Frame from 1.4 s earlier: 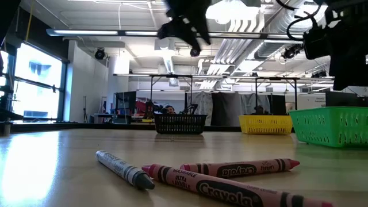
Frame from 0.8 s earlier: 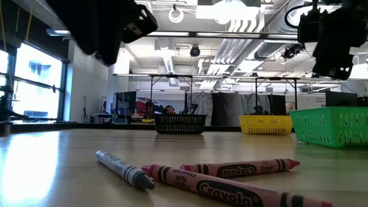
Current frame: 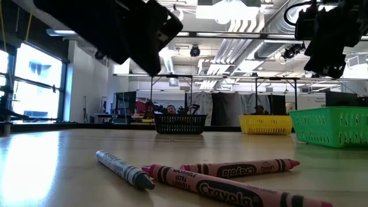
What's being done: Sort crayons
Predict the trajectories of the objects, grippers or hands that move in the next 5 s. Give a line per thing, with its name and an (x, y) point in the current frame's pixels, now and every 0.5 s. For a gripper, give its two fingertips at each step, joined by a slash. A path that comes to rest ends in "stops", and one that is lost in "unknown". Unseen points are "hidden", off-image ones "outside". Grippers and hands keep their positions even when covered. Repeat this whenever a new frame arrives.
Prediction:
gray crayon: (124, 170) (122, 168) (121, 166) (119, 164) (151, 73) (186, 51) (178, 91) (174, 108) hidden hidden hidden
pink-red crayon: (240, 168) (248, 168) (255, 167) (263, 166) stops
magenta crayon: (233, 190) (228, 189) (222, 188) (216, 187) stops
robot's left gripper: (154, 73)/(126, 63) (154, 135)/(124, 137) (137, 185)/(110, 200) (103, 192)/(102, 192) (177, 52)/(177, 52) (189, 50)/(189, 50) (184, 93)/(184, 93) (178, 106)/(178, 107) (176, 106)/(179, 106) (194, 99)/(194, 97) (232, 103)/(235, 100)
robot's right gripper: (307, 57)/(306, 70) (307, 57)/(306, 70) (307, 57)/(306, 70) (307, 57)/(306, 70) (307, 57)/(306, 70) (307, 57)/(306, 70) (298, 60)/(301, 72) stops

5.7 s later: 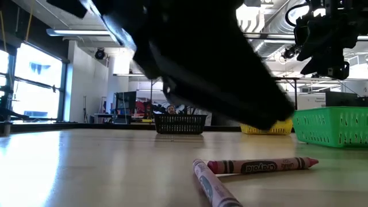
pink-red crayon: (263, 166) (281, 169) (288, 168) (290, 160) (265, 127) (290, 103) (314, 78) (337, 81) hidden hidden hidden
robot's left gripper: (270, 126)/(284, 118) (265, 175)/(285, 183) (248, 191)/(254, 203) (257, 184)/(258, 185) (251, 118)/(252, 118) (266, 91)/(266, 91) (295, 78)/(295, 79) (339, 84)/(340, 84) (339, 84)/(342, 84) (320, 88)/(326, 88) (260, 99)/(263, 100)

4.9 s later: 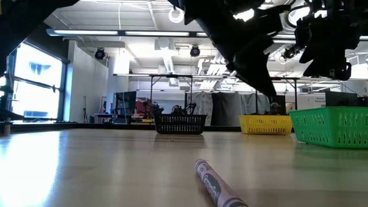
robot's left gripper: (269, 94)/(272, 95) (244, 96)/(246, 97) (199, 73)/(201, 72) (168, 53)/(169, 49) (165, 28)/(166, 20) (163, 19)/(163, 8) (159, 11)/outside (159, 11)/outside outside outside outside
robot's right gripper: (302, 64)/(305, 76) (302, 64)/(305, 76) (302, 64)/(304, 76) (303, 64)/(305, 76) (312, 61)/(311, 74) (292, 57)/(293, 69) (273, 49)/(277, 62) (262, 51)/(268, 63) (221, 3)/(224, 20) outside/(201, 3) (174, 36)/(198, 68)

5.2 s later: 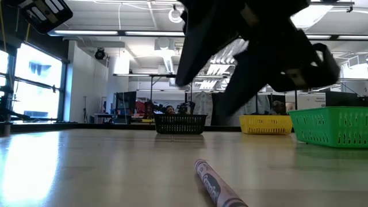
magenta crayon: (219, 187) (219, 187) (219, 187) (217, 189) (228, 189) (310, 157) (307, 105) (319, 94) (330, 83) hidden hidden
robot's left gripper: outside outside outside outside outside outside outside outside (74, 25)/(67, 16) (122, 32)/(121, 24) (32, 58)/(35, 49)
robot's right gripper: (190, 82)/(220, 109) (213, 105)/(247, 126) (203, 86)/(241, 110) (182, 146)/(230, 160) (227, 183)/(259, 185) (315, 172)/(317, 171) (258, 81)/(259, 81) (277, 55)/(277, 55) (318, 82)/(319, 82) (342, 104)/(348, 105) (345, 90)/(348, 91)

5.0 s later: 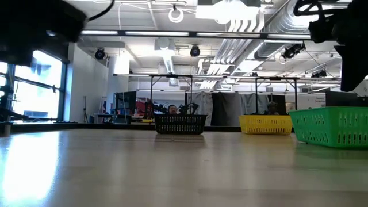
dark crayon: hidden hidden hidden hidden hidden hidden (169, 31) (192, 15) (196, 19) (211, 25) (233, 25)
robot's left gripper: (32, 58)/(35, 49) outside outside outside outside (43, 84)/(43, 84) (181, 24)/(181, 24) (193, 9)/(193, 9) (197, 18)/(197, 18) (210, 24)/(210, 24) (229, 19)/(229, 19)
robot's right gripper: (345, 90)/(348, 91) (321, 87)/(327, 89) (317, 87)/(323, 90) (316, 87)/(322, 90) (316, 87)/(322, 90) (316, 71)/(322, 77) (260, 27)/(264, 36) (226, 4)/(229, 15) (211, 11)/(214, 21) (211, 18)/(214, 28) (213, 24)/(215, 31)

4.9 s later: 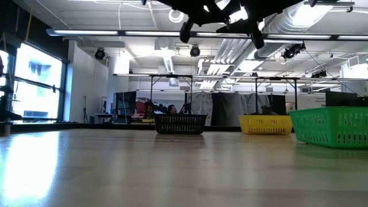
dark crayon: (227, 22) (258, 37) (289, 52) (346, 60) (357, 86) hidden hidden hidden hidden hidden hidden
robot's left gripper: (228, 20)/(228, 20) (231, 22)/(232, 21) (218, 51)/(222, 45) (218, 51)/(222, 46) (221, 48)/(224, 42) (113, 35)/(117, 28) outside outside outside outside outside
robot's right gripper: (212, 23)/(216, 31) (220, 36)/(220, 36) (280, 57)/(280, 57) (352, 79)/(352, 79) (356, 96)/(358, 97) (364, 94)/(365, 96) (349, 94)/(348, 95) (341, 92)/(341, 94) (342, 93)/(342, 95) (331, 96)/(331, 96) (329, 95)/(329, 96)

